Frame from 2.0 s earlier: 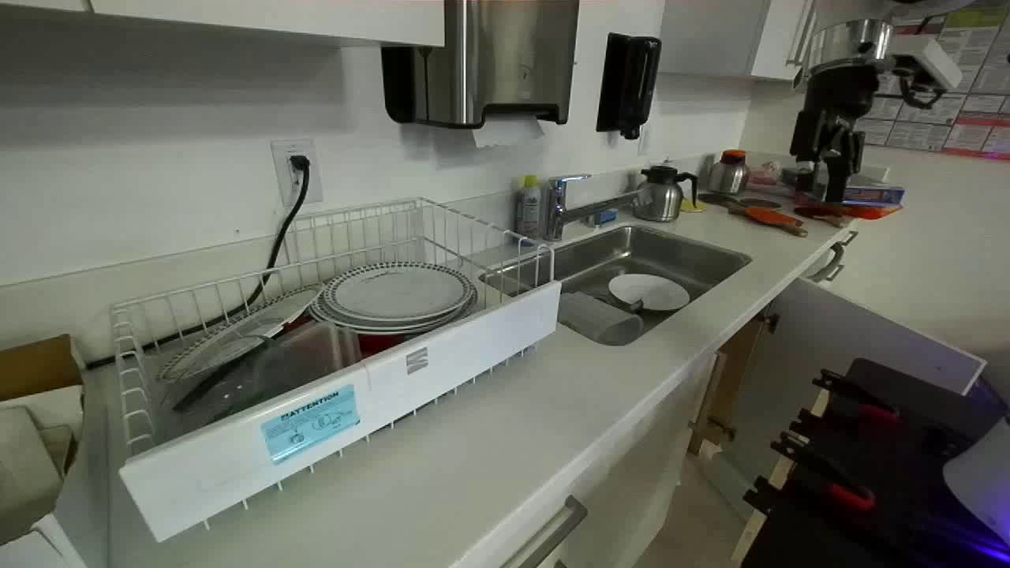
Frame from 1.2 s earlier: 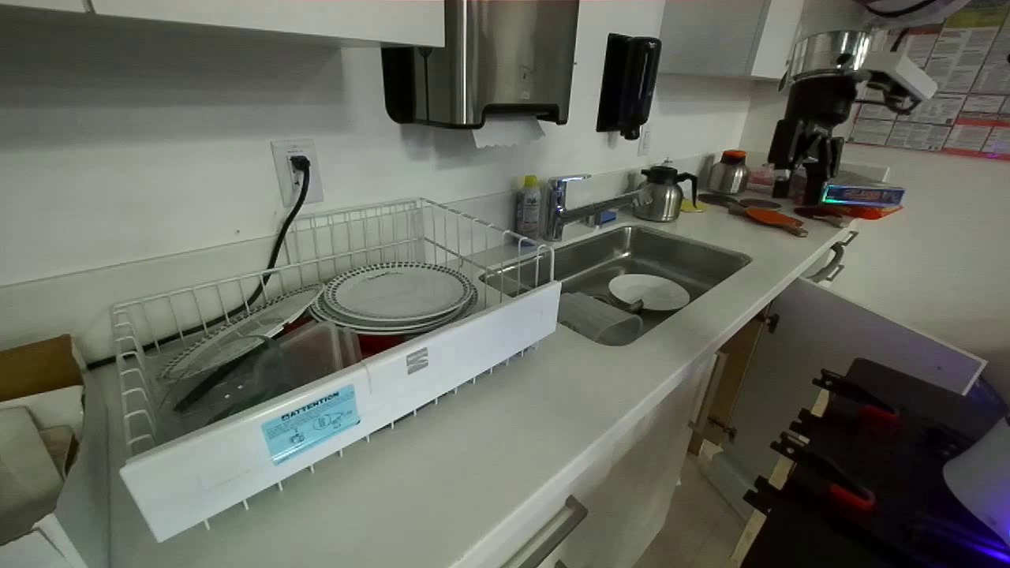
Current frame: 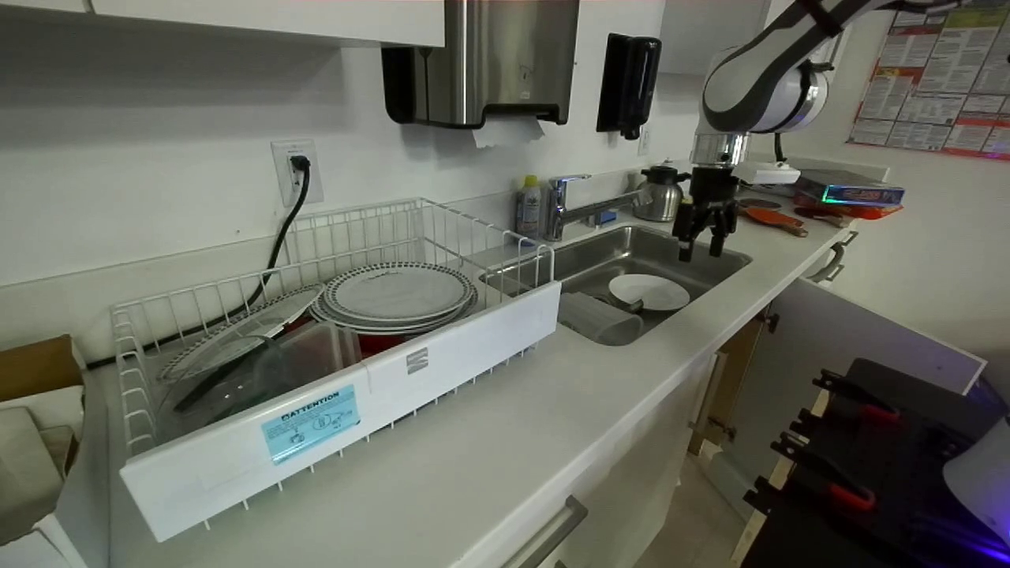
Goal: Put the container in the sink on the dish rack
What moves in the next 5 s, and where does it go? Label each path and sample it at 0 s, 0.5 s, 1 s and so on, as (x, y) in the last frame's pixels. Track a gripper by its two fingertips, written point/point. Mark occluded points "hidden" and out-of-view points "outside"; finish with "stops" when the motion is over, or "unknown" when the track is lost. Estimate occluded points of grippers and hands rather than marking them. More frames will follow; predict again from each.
clear plastic container: (597, 317) (597, 317) (597, 317) (596, 317) (593, 317) (578, 317) stops
gripper: (713, 255)/(685, 260) (676, 282)/(647, 286) (656, 307)/(641, 310) (644, 322)/(644, 322) (621, 330)/(621, 330) (598, 324)/(597, 324) (618, 319)/(618, 320) (629, 305)/(628, 311) (657, 271)/(652, 290) (658, 268)/(656, 293) (618, 266)/(626, 295)

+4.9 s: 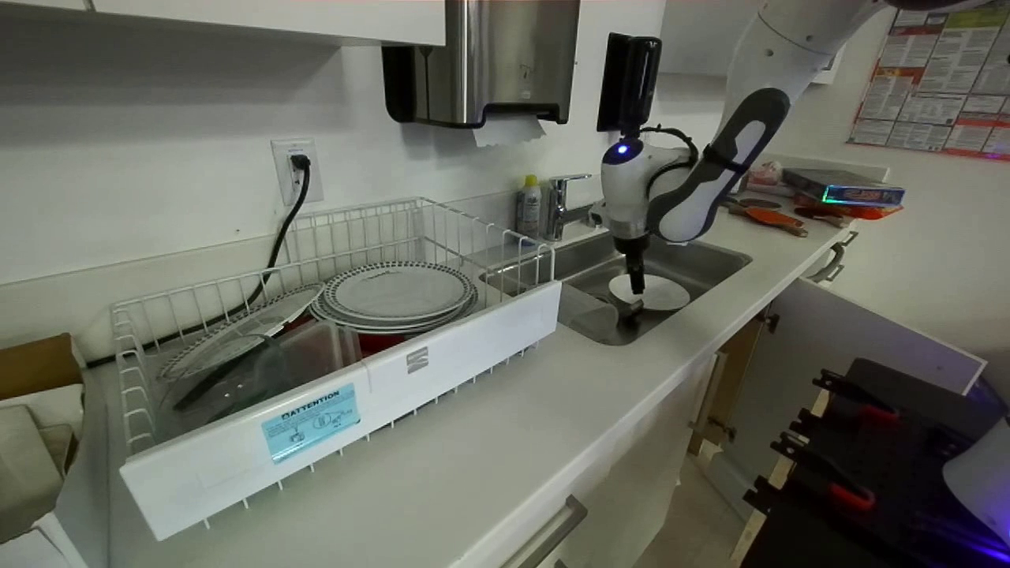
clear plastic container: (576, 317) (576, 317) (576, 317) (576, 317) (576, 317) (576, 317) (576, 317) (576, 317) (575, 311) (572, 294) (569, 278)
gripper: (632, 263)/(636, 291) (602, 275)/(619, 302) (597, 280)/(623, 304) (591, 287)/(616, 312) (579, 289)/(599, 319) (578, 291)/(599, 321) (570, 284)/(589, 314) (573, 286)/(587, 311) (577, 293)/(581, 300) (574, 274)/(575, 277) (578, 257)/(579, 260)

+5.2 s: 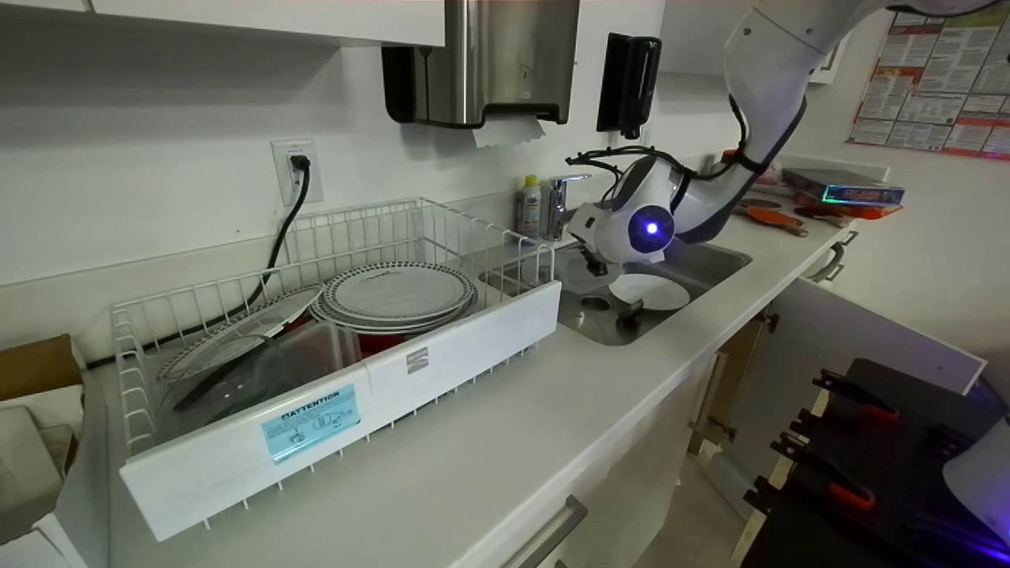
clear plastic container: (568, 271) (564, 244) (548, 218) (518, 209) (489, 202) (463, 206) (437, 210) (422, 233) (418, 256) (416, 268) (417, 266)
gripper: (582, 250)/(583, 253) (587, 221)/(588, 225) (577, 193)/(578, 197) (551, 179)/(552, 183) (525, 176)/(525, 180) (502, 175)/(502, 180) (476, 182)/(476, 187) (462, 211)/(462, 216) (452, 236)/(452, 241) (446, 229)/(444, 258) (459, 204)/(455, 259)

